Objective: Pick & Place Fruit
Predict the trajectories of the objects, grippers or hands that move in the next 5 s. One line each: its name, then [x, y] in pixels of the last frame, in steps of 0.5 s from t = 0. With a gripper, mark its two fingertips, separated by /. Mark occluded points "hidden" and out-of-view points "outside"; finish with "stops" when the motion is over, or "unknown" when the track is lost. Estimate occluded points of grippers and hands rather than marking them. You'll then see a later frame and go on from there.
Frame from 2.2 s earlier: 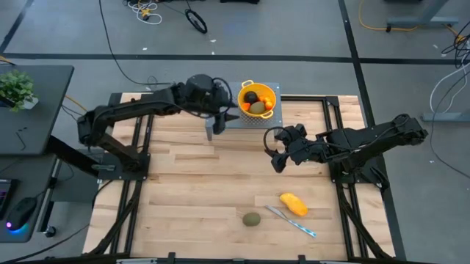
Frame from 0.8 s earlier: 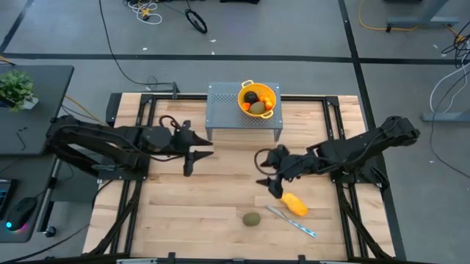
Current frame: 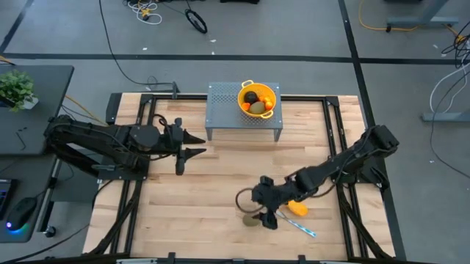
green-brown kiwi: [251, 219] [251, 219] [251, 219] [251, 219] [251, 219] [251, 219] [251, 219] [251, 219] [251, 219] [250, 216] [242, 198]
robot's left gripper: [205, 141]/[206, 149] [199, 136]/[200, 143] [177, 126]/[179, 133] [175, 149]/[172, 157] [175, 145]/[173, 154] [175, 144]/[174, 153] [176, 142]/[174, 150] stops
robot's right gripper: [252, 217]/[252, 200] [254, 223]/[252, 206] [254, 225]/[252, 208] [254, 225]/[252, 208] [254, 227]/[252, 209] [253, 232]/[251, 215] [253, 232]/[250, 215] [254, 233]/[250, 217] [254, 231]/[251, 219] [253, 231]/[251, 218] [244, 215]/[243, 203]

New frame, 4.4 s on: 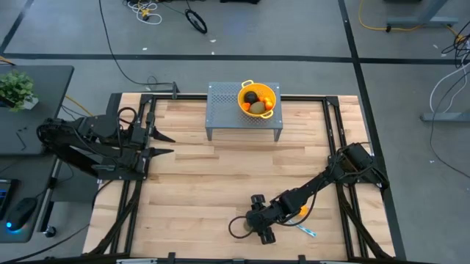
green-brown kiwi: [251, 219] [244, 201] [236, 183] [240, 159] [244, 135] [252, 113] [261, 94] [266, 89] [264, 92] stops
robot's left gripper: [176, 142]/[174, 150] [176, 140]/[174, 149] [176, 138]/[175, 147] [176, 139]/[175, 147] [176, 139]/[175, 147] [176, 137]/[175, 145] [176, 137]/[175, 145] [176, 133]/[175, 141] stops
robot's right gripper: [253, 231]/[251, 218] [246, 220]/[246, 208] [235, 191]/[237, 179] [236, 152]/[241, 141] [239, 138]/[245, 128] [246, 118]/[253, 109] [255, 98]/[263, 91] [258, 93]/[267, 86] [258, 98]/[266, 91] stops

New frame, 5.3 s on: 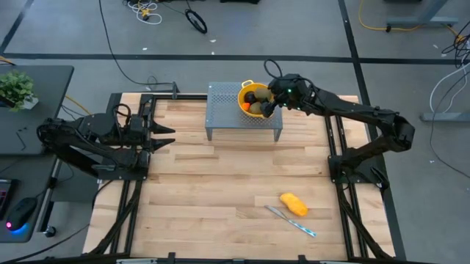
robot's right gripper: [258, 99]/[268, 89] [263, 93]/[273, 83] [261, 107]/[270, 95] [257, 137]/[262, 123] [265, 171]/[266, 155] [274, 186]/[274, 169] [280, 196]/[278, 180] [284, 205]/[283, 189] [291, 217]/[293, 201] [296, 219]/[301, 204] [292, 211]/[298, 195]

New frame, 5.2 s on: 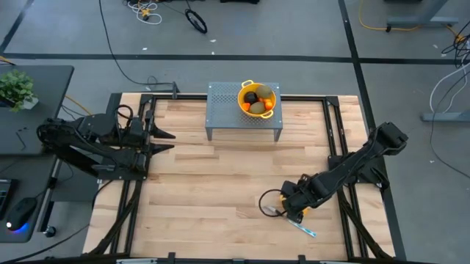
yellow mango: [294, 204] [294, 204] [294, 204] [294, 204] [294, 204] [294, 203] [291, 194] [286, 186] [277, 173] [267, 152] [263, 128]
robot's left gripper: [176, 137]/[175, 146] [176, 136]/[175, 144] [176, 136]/[175, 144] [176, 136]/[175, 144] [176, 136]/[175, 144] [176, 136]/[175, 144] [176, 135]/[175, 143] [176, 135]/[175, 143] [176, 134]/[175, 143] [176, 132]/[176, 141] [175, 127]/[175, 135]
robot's right gripper: [291, 210]/[297, 194] [289, 211]/[296, 196] [287, 213]/[294, 197] [288, 212]/[294, 198] [289, 212]/[294, 200] [289, 211]/[294, 199] [284, 201]/[289, 190] [280, 192]/[286, 182] [270, 180]/[276, 169] [260, 160]/[266, 150] [253, 129]/[262, 119]

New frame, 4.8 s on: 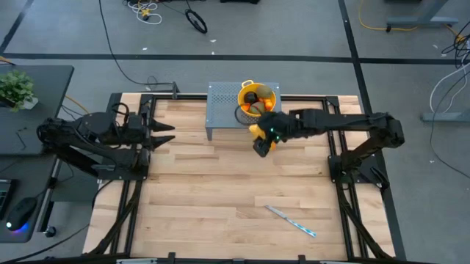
yellow mango: [263, 137] [263, 115] [263, 92] [260, 87] [256, 90] [256, 92] [256, 93] [257, 97] stops
robot's right gripper: [255, 142]/[262, 133] [255, 110]/[264, 102] [253, 96]/[263, 88] [251, 87]/[261, 80] [246, 96]/[255, 89] [249, 98]/[259, 92] [249, 99]/[258, 93] [249, 100]/[260, 93] [248, 96]/[260, 88] [248, 95]/[259, 86] [241, 127]/[248, 114]

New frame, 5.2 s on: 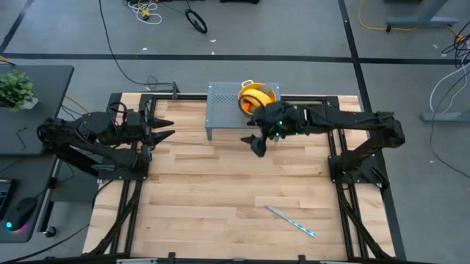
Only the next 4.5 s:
robot's right gripper: [242, 138]/[248, 124] [248, 157]/[256, 142] [263, 178]/[269, 162] [282, 196]/[288, 179] [297, 219]/[301, 201] [306, 236]/[309, 220] [305, 238]/[308, 223] [311, 247]/[316, 232] [310, 242]/[315, 227] [308, 241]/[313, 227]

